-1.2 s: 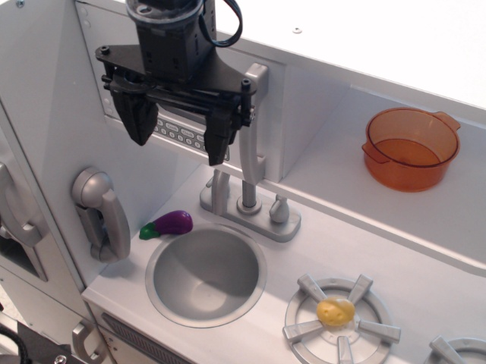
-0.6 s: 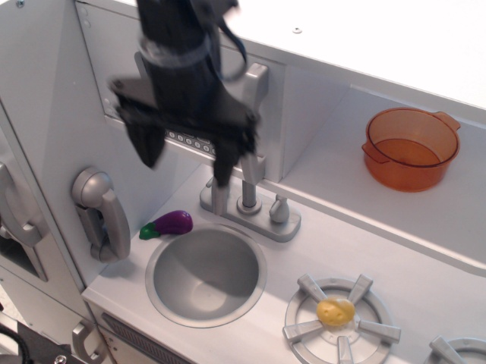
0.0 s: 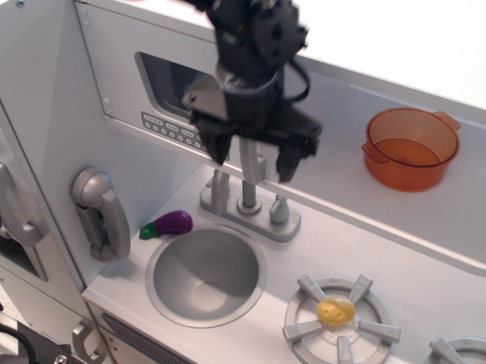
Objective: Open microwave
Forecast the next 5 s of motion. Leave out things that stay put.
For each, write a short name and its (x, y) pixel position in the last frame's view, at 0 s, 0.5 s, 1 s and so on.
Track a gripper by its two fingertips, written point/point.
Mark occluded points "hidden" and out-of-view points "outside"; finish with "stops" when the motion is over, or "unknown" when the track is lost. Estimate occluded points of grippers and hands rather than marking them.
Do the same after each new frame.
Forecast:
white microwave door: (185, 94) (185, 94) (184, 94) (171, 105) (153, 120) (153, 120) (153, 120) (153, 120) (125, 131) (89, 143) (50, 143)
black robot gripper: (219, 165)/(285, 182) (230, 133)/(282, 145) (236, 115)/(280, 123) (203, 132)/(245, 146) (119, 146)/(171, 168) (109, 180)/(177, 210) (212, 181)/(287, 207) (251, 149)/(324, 167) (187, 146)/(254, 165) (115, 153)/(176, 176) (55, 155)/(109, 180)

